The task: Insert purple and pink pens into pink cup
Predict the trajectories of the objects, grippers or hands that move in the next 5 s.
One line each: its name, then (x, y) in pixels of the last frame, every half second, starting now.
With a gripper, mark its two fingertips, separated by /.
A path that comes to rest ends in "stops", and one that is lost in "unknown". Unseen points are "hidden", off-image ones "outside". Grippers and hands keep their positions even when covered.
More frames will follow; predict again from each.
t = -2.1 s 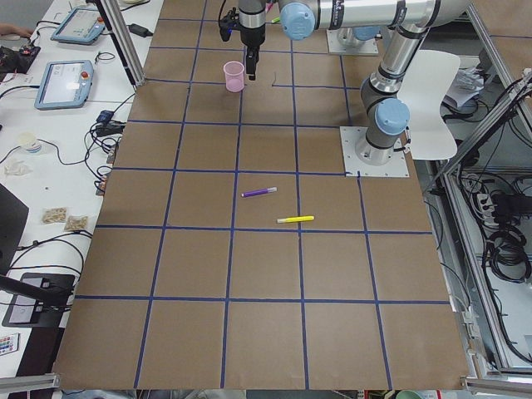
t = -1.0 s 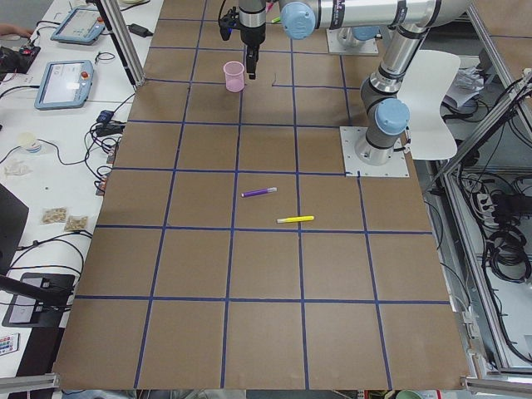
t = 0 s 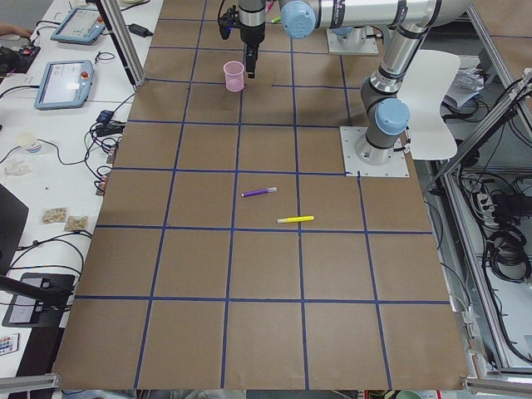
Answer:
robot's right gripper: outside outside outside outside (274, 2)/outside (274, 5)/(263, 3) (273, 6)/(267, 5) (271, 5)/(268, 4) outside outside (237, 8)/(233, 7)

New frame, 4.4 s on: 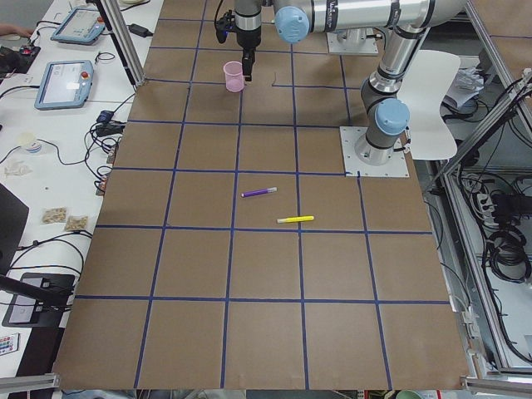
purple pen: (258, 192) (258, 192) (258, 192) (258, 192) (258, 192) (258, 192) (258, 192) (258, 192) (258, 191) (257, 190) (250, 164)
pink pen: hidden hidden hidden hidden (231, 56) (233, 62) (234, 67) (235, 72) stops
robot's left gripper: (249, 81)/(252, 64) (246, 85)/(249, 67) (249, 109)/(246, 90) (255, 151)/(247, 131) (254, 184)/(248, 164) (248, 200)/(243, 180) (249, 202)/(244, 183) (251, 201)/(247, 188) (250, 197)/(249, 192) (249, 195)/(248, 192) (238, 171)/(236, 168)
robot's right gripper: outside (238, 4)/(235, 3) (236, 25)/(232, 23) (237, 41)/(233, 39) (236, 53)/(232, 51) (239, 55)/(235, 53) (242, 56)/(236, 54) (240, 47)/(224, 39) (236, 4)/outside outside outside

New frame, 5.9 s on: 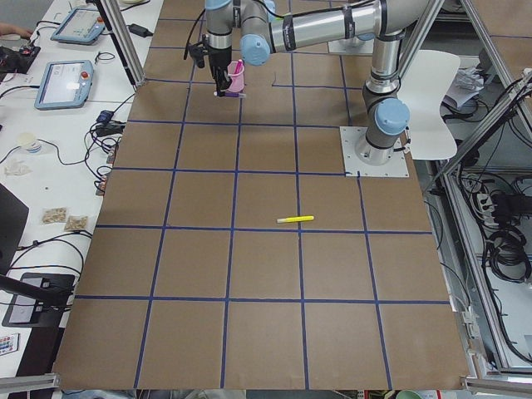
purple pen: (230, 95) (223, 73) (225, 70) (228, 69) (231, 68) (231, 69) (232, 72) (232, 76) stops
robot's left gripper: (221, 93)/(219, 90) (217, 74)/(215, 71) (221, 67)/(218, 65) (224, 69)/(221, 66) (226, 71)/(224, 68) (227, 71)/(225, 69) (227, 72)/(224, 70) (232, 72)/(226, 67) (233, 70)/(220, 57) (230, 81)/(220, 68) (238, 87)/(234, 72)

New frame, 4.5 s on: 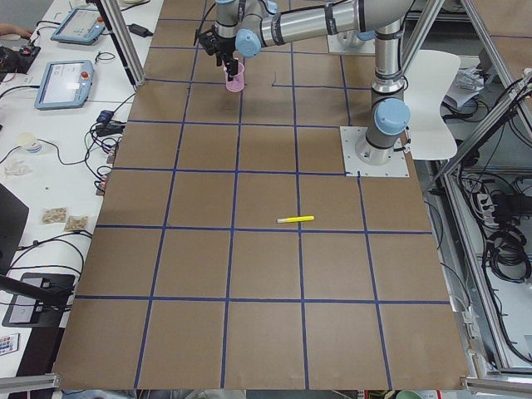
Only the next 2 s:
robot's left gripper: (230, 82)/(221, 69) (239, 87)/(235, 72) (249, 83)/(245, 67) (256, 80)/(258, 64) (261, 79)/(264, 63)

